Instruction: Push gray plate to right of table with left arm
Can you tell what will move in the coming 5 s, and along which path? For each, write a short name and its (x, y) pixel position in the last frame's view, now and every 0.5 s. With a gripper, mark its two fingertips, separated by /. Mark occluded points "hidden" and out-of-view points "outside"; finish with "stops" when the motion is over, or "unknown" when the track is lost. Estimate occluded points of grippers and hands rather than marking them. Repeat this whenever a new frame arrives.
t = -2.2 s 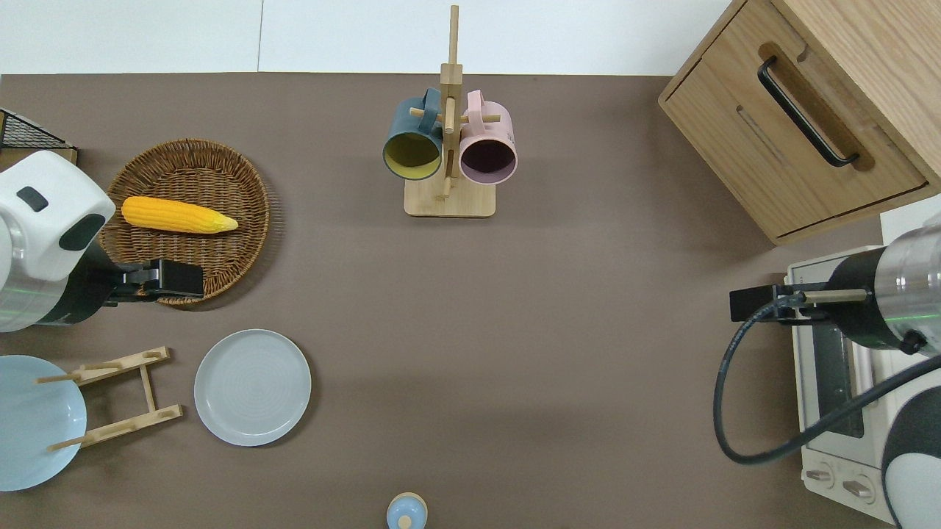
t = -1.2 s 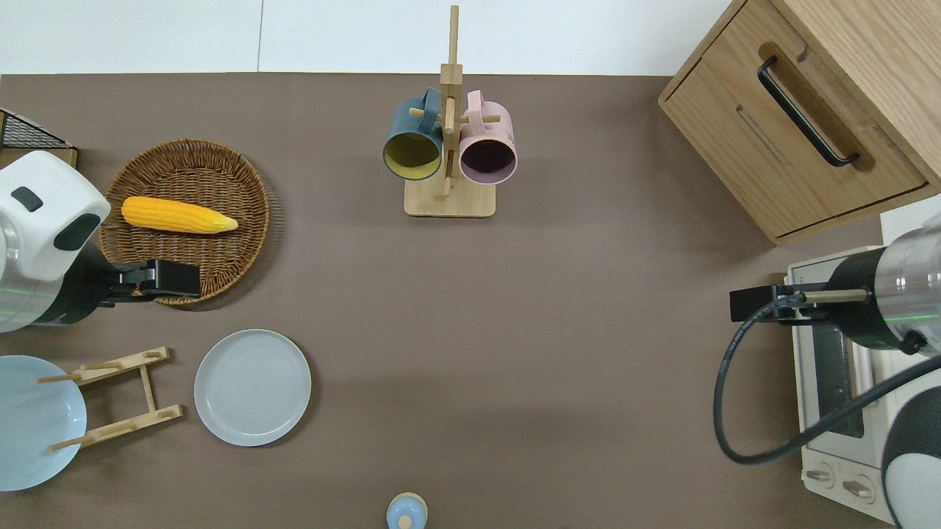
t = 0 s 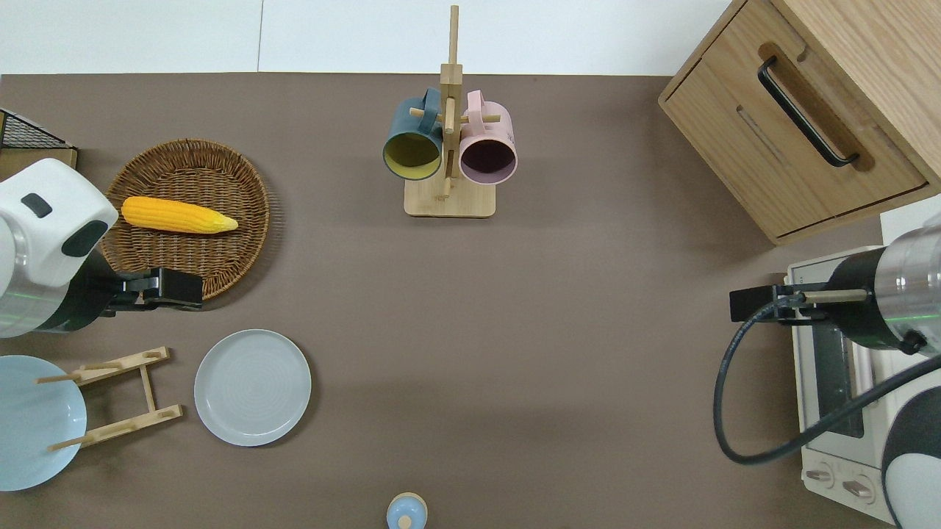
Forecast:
robot's left gripper: (197, 300)/(117, 308) (199, 305)/(120, 313) (219, 332)/(145, 339) (237, 350)/(169, 357) (234, 363)/(170, 371) (213, 373)/(160, 380) (223, 386)/(176, 393) (222, 394)/(187, 399) (226, 403)/(191, 408) (224, 408)/(199, 412) (220, 410)/(204, 412)

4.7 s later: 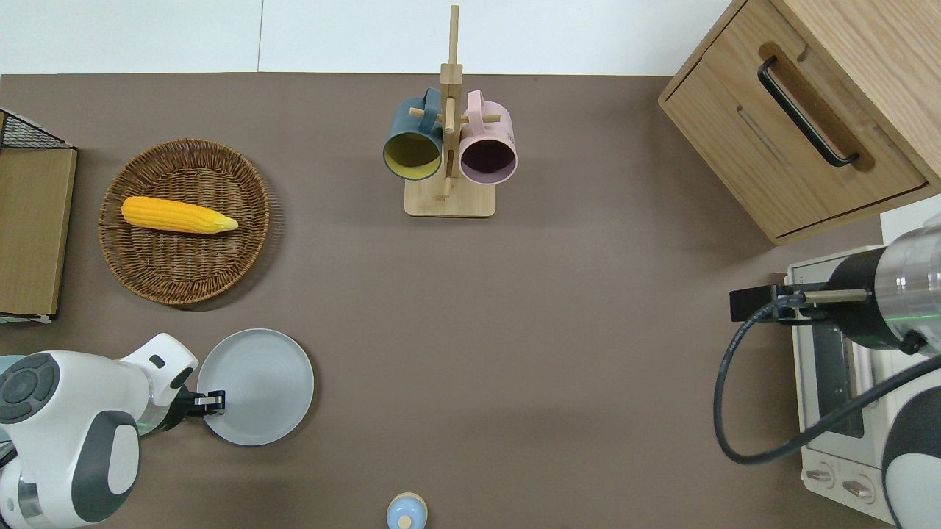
gray plate: (256, 386) (260, 391) (260, 392) (275, 392) (310, 392) (372, 393) (425, 395) (473, 395) (511, 391) (539, 383) (560, 377)
robot's left gripper: (222, 409)/(203, 412) (216, 410)/(207, 411) (213, 409)/(209, 409) (217, 408)/(214, 408) (262, 408)/(260, 409) (327, 412)/(325, 413) (379, 418)/(377, 419) (431, 419)/(429, 420) (463, 415)/(461, 416) (495, 409)/(493, 410) (518, 403)/(516, 404)

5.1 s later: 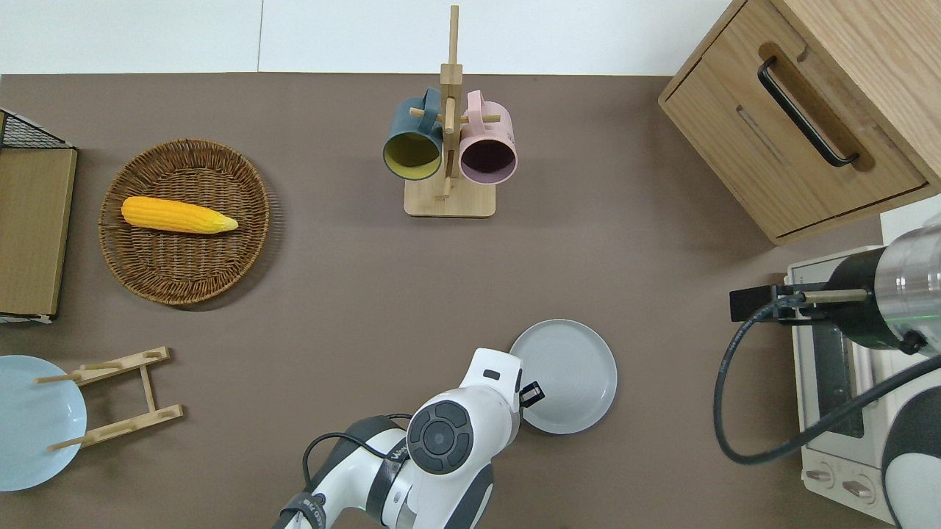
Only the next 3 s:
robot's left gripper: (519, 403)/(516, 404) (529, 392)/(502, 409) (532, 387)/(490, 416) (489, 382)/(444, 415) (377, 352)/(322, 379) (269, 324)/(201, 340) (196, 313)/(116, 325)

